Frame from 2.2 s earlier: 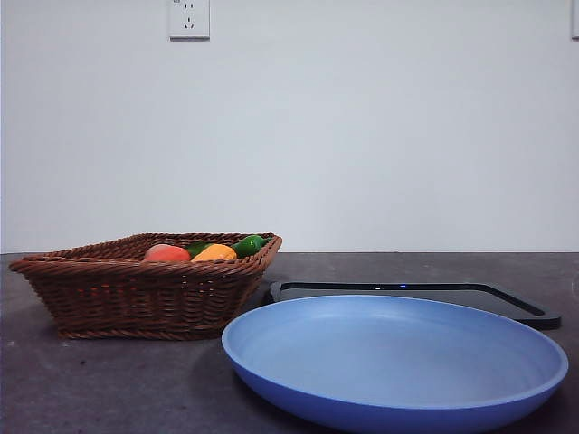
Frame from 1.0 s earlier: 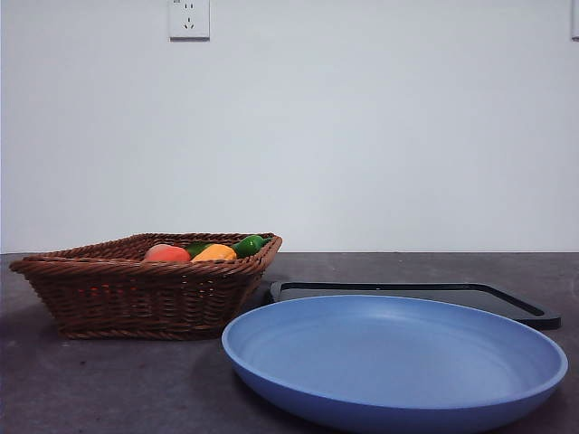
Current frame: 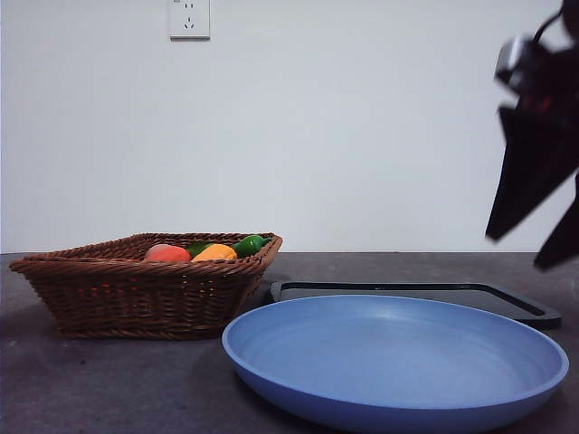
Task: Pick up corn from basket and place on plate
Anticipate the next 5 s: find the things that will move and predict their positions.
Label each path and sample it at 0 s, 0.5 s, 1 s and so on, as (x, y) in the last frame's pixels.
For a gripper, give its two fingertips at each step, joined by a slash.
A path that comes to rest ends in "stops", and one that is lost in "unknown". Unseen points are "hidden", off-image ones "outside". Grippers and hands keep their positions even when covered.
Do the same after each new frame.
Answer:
blue plate: (394, 363) (395, 363) (422, 307) (480, 185) (504, 141) (504, 149) (495, 165) (424, 224) (414, 229) (415, 232) (417, 239)
orange-yellow corn cob: (212, 261) (212, 261) (212, 261) (212, 261) (212, 261) (207, 256) (199, 237) (295, 145) (358, 190) (368, 206) (381, 217)
left gripper: outside outside (24, 100)/(55, 32) (103, 152)/(173, 103) (171, 234)/(243, 216) (177, 261)/(242, 257) (177, 236)/(226, 244) (267, 157)/(328, 144) (330, 198)/(396, 186) (336, 186)/(400, 162) (337, 121)/(394, 76)
right gripper: (489, 239)/(537, 267) (491, 324)/(522, 340) (527, 284)/(537, 290) (572, 180)/(577, 187) outside outside outside (524, 225)/(533, 231) (513, 233)/(522, 238) (512, 235)/(520, 240) (506, 242)/(514, 247)

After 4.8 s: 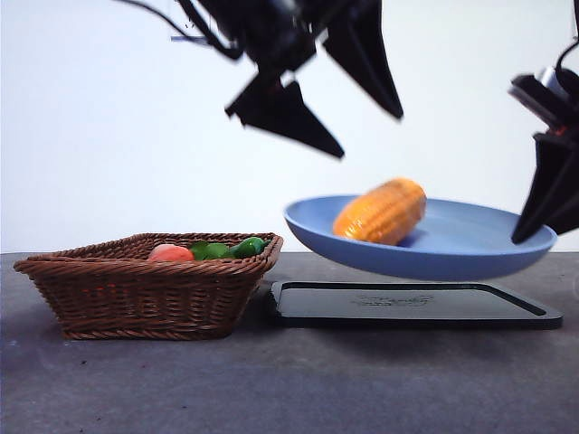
blue plate: (420, 237) (412, 242) (406, 287) stops
orange-yellow corn cob: (380, 213) (383, 225) (373, 269) stops
left gripper: (343, 156)/(402, 118) (326, 61)/(382, 7) (318, 24)/(372, 0) (304, 30)/(360, 0) (290, 37)/(347, 0) (303, 23)/(358, 0) (308, 18)/(362, 0) (273, 15)/(329, 0) outside outside outside
right gripper: (515, 241)/(523, 246) (492, 245)/(498, 249) (482, 289)/(491, 293) (485, 225)/(519, 246) (523, 54)/(563, 86) outside outside outside outside outside outside

